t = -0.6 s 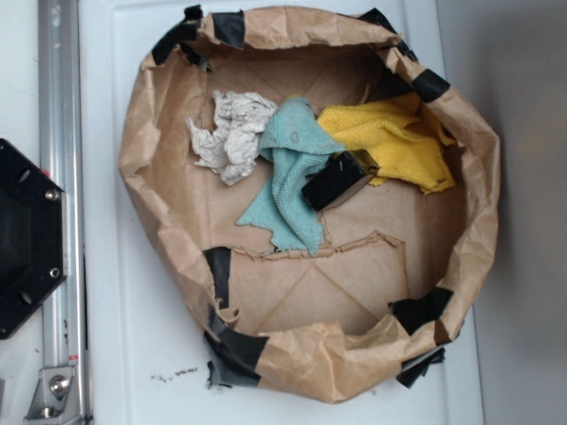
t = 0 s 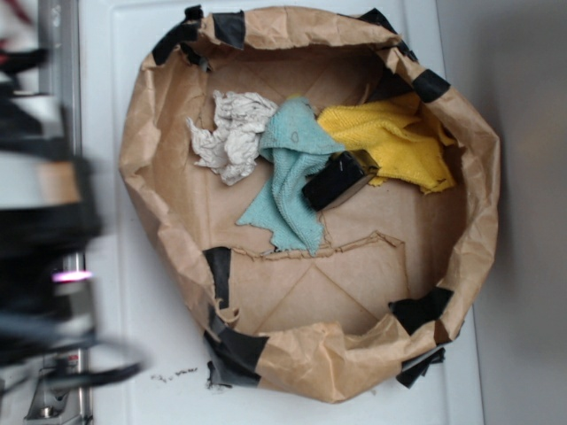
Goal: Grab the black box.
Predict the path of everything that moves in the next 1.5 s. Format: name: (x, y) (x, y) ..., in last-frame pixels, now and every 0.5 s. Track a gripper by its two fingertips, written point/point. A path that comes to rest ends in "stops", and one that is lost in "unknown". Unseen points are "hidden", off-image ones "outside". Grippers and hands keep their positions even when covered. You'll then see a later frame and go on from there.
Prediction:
robot gripper: (78, 184)/(87, 276) (263, 147)/(281, 216) (332, 142)/(353, 189) (330, 159)/(346, 198)

